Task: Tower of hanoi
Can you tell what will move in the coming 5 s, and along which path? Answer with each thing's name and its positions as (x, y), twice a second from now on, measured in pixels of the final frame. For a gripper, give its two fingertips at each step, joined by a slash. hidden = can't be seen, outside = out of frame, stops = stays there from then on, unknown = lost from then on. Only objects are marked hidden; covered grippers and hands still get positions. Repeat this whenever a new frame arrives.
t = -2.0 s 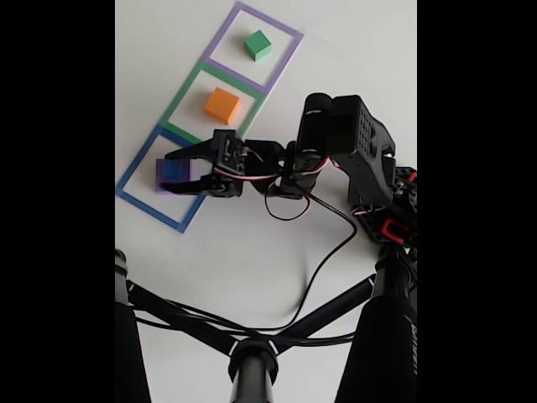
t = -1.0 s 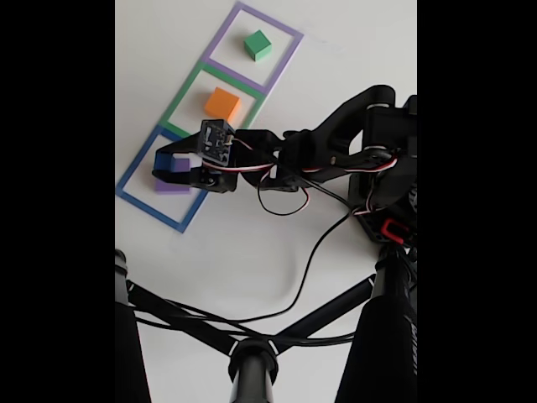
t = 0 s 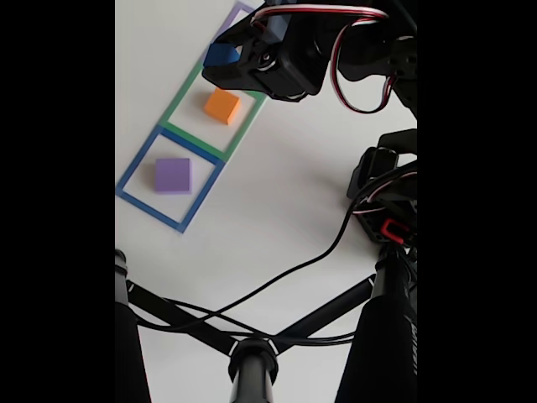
blue cube: (222, 57) hidden hidden hidden (286, 18) (280, 18) (263, 24) (261, 28) (259, 31) stops
black robot gripper: (213, 44)/(203, 73) outside outside (293, 0)/(277, 2) (291, 5)/(274, 13) (284, 7)/(268, 18) (267, 13)/(250, 23) (265, 17)/(248, 28) (263, 19)/(246, 30) (262, 22)/(242, 34) (262, 16)/(235, 34)

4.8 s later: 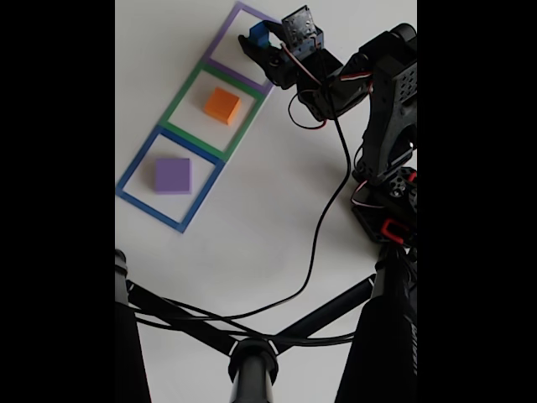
black robot gripper: (263, 22)/(239, 37) (262, 7)/(229, 29) (274, 1)/(248, 6) (290, 24)/(268, 41) (280, 38)/(249, 76) (264, 54)/(227, 105) (255, 68)/(220, 125) (244, 73)/(212, 127) (235, 80)/(206, 128) (231, 85)/(206, 125) (229, 88)/(208, 118)

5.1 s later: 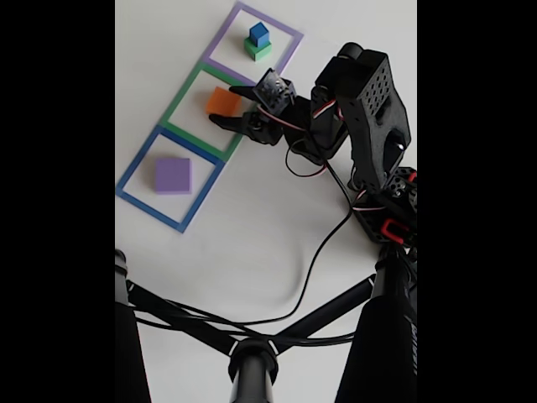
orange cube: (223, 104) (217, 88) (211, 72) (208, 92) (205, 111) (199, 131) (180, 154) (168, 170) (170, 172) stops
black robot gripper: (229, 88)/(209, 117) (223, 73)/(203, 101) (217, 57)/(197, 86) (213, 73)/(196, 108) (210, 89)/(195, 131) (202, 108)/(190, 153) (181, 135)/(173, 173) (166, 153)/(161, 187) (169, 155)/(163, 189) (170, 154)/(164, 193) (160, 146)/(154, 193)

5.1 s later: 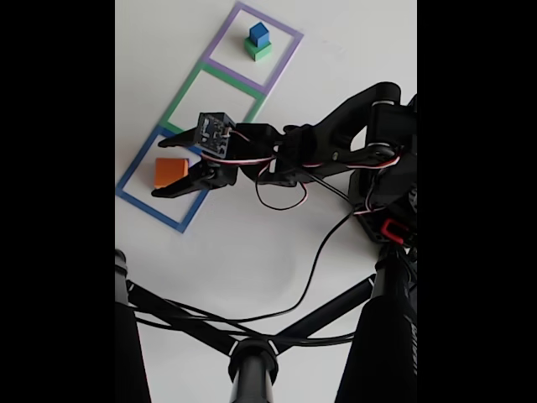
black robot gripper: (158, 144)/(152, 193) (197, 85)/(191, 109) (267, 32)/(259, 43) (301, 16)/(285, 30) (299, 23)/(270, 42) (293, 23)/(257, 45) (282, 24)/(248, 44) (273, 25)/(243, 45) (267, 22)/(241, 38) (264, 23)/(242, 37) (264, 24)/(246, 36)

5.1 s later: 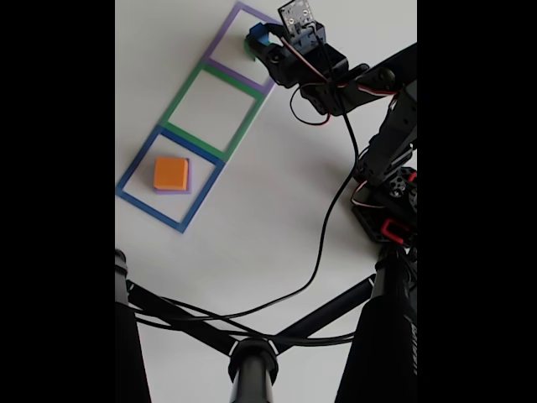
blue cube: (259, 34) (257, 34) (244, 23) (233, 19) (225, 41) (216, 74) (216, 93) (214, 98) (216, 104) stops
black robot gripper: (264, 24)/(247, 36) (262, 25)/(245, 37) (250, 13)/(234, 25) (237, 6)/(221, 25) (226, 27)/(212, 51) (217, 60)/(205, 82) (219, 81)/(207, 100) (216, 87)/(205, 104) (218, 93)/(208, 109) (215, 80)/(202, 99) (212, 67)/(197, 88)

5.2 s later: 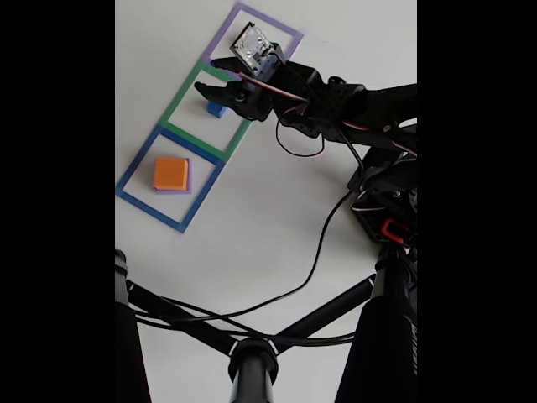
black robot gripper: (211, 62)/(195, 84) (280, 28)/(261, 38) (338, 0)/(313, 3) (336, 5)/(299, 19) (311, 21)/(271, 43) (292, 33)/(256, 55) (286, 32)/(249, 56) (279, 33)/(242, 58) (273, 35)/(241, 56) (273, 36)/(249, 50) (274, 35)/(251, 47)

